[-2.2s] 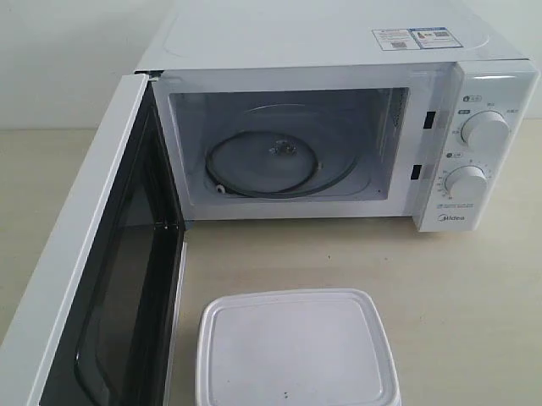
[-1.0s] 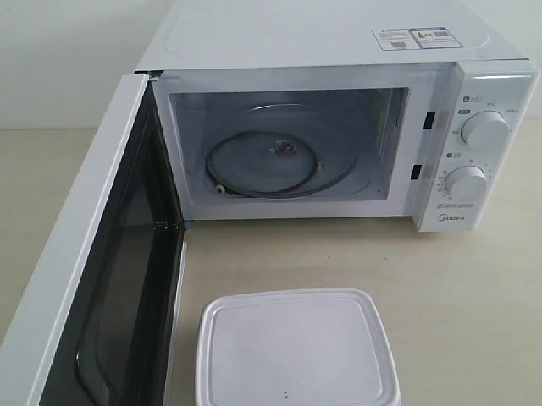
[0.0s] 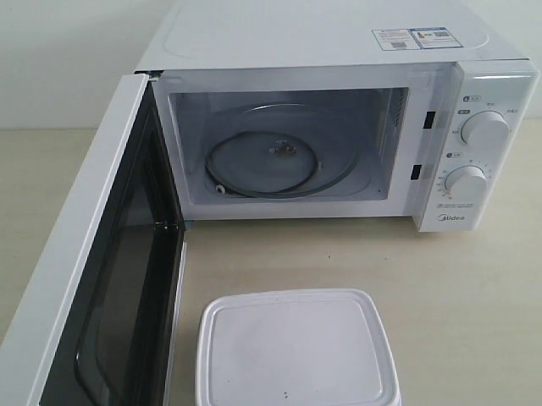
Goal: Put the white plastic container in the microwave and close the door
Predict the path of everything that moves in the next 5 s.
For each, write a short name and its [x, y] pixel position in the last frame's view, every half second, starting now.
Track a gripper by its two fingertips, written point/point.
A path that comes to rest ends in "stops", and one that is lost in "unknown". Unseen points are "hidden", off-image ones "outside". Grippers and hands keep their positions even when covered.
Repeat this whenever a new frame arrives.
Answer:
white plastic container: [296, 354] [296, 354] [296, 354] [296, 354] [296, 354] [298, 340] [296, 333] [295, 332] stops
robot's right gripper: outside [475, 262]/[475, 262] [444, 280]/[445, 280] [370, 309]/[370, 309] outside [389, 367]/[390, 367] [383, 350]/[383, 350] [349, 266]/[349, 266] [352, 297]/[352, 297] [369, 289]/[370, 289] [323, 321]/[324, 320]

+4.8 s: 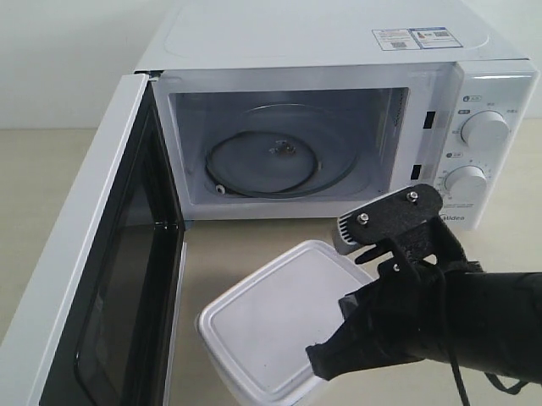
white plastic container: [293, 330] [293, 330] [293, 330] [293, 330] [289, 322] [280, 307] [274, 300] stops
robot's right gripper: [347, 303]/[348, 303] [292, 369]/[292, 369] outside outside [350, 358]/[351, 358] [346, 301]/[346, 301] [373, 286]/[374, 286] [346, 319]/[346, 319] [330, 315]/[330, 315] [336, 318]/[366, 328] [325, 302]/[354, 316]

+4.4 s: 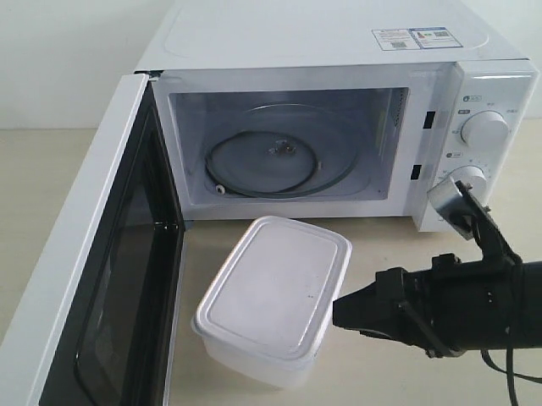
white plastic container: [273, 299] [273, 299] [273, 299] [273, 299] [273, 299] [273, 299] [258, 301] [284, 293] [311, 285] [300, 290] [284, 272]
robot's right gripper: [332, 312]/[360, 322] [327, 308]/[356, 320] [324, 295]/[354, 314] [329, 292]/[361, 313] [316, 281]/[347, 302] [304, 289]/[335, 309] [314, 290]/[322, 295] [333, 277]/[341, 282] [364, 275]/[371, 279] [353, 282]/[361, 286] [356, 282]/[364, 286]

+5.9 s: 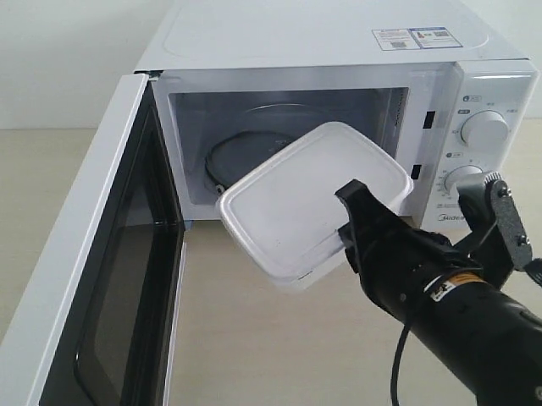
white plastic container: [313, 204] [307, 184] [300, 157] [279, 143] [284, 141] [279, 141] [275, 151] [275, 151] [273, 150] [270, 146] [268, 144]
robot's right gripper: [347, 228]/[352, 235] [330, 207]/[333, 214] [310, 182]/[313, 189] [296, 157]/[299, 164] [301, 153]/[304, 159] [296, 155]/[298, 161] [289, 140]/[307, 177] [287, 182]/[290, 182] [261, 176]/[261, 176] [270, 163]/[270, 163] [280, 171]/[281, 171]

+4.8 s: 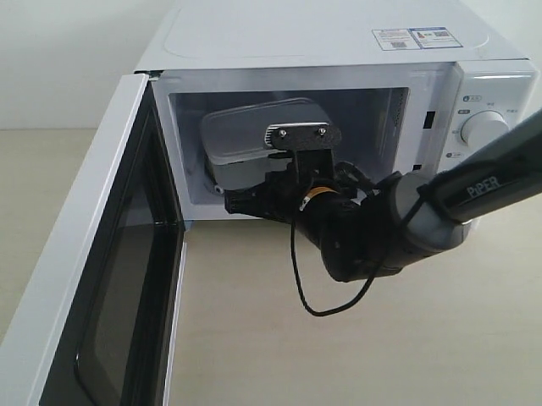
robot's right gripper: [269, 178]/[270, 178] [307, 196]/[307, 196] [326, 251]/[326, 251] [369, 286]/[369, 286] [378, 273]/[378, 273] [530, 187]/[530, 187] outside outside outside outside outside

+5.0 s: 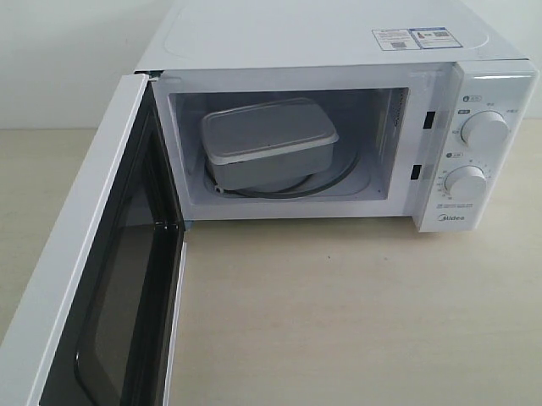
microwave door: [108, 275] [108, 275] [108, 275] [108, 275] [108, 275] [108, 275] [108, 275] [108, 275] [138, 274] [205, 262] [263, 245]
robot's left gripper: outside outside outside outside outside outside outside outside [72, 263]/[73, 267] [177, 231]/[178, 234] [251, 179]/[253, 182]

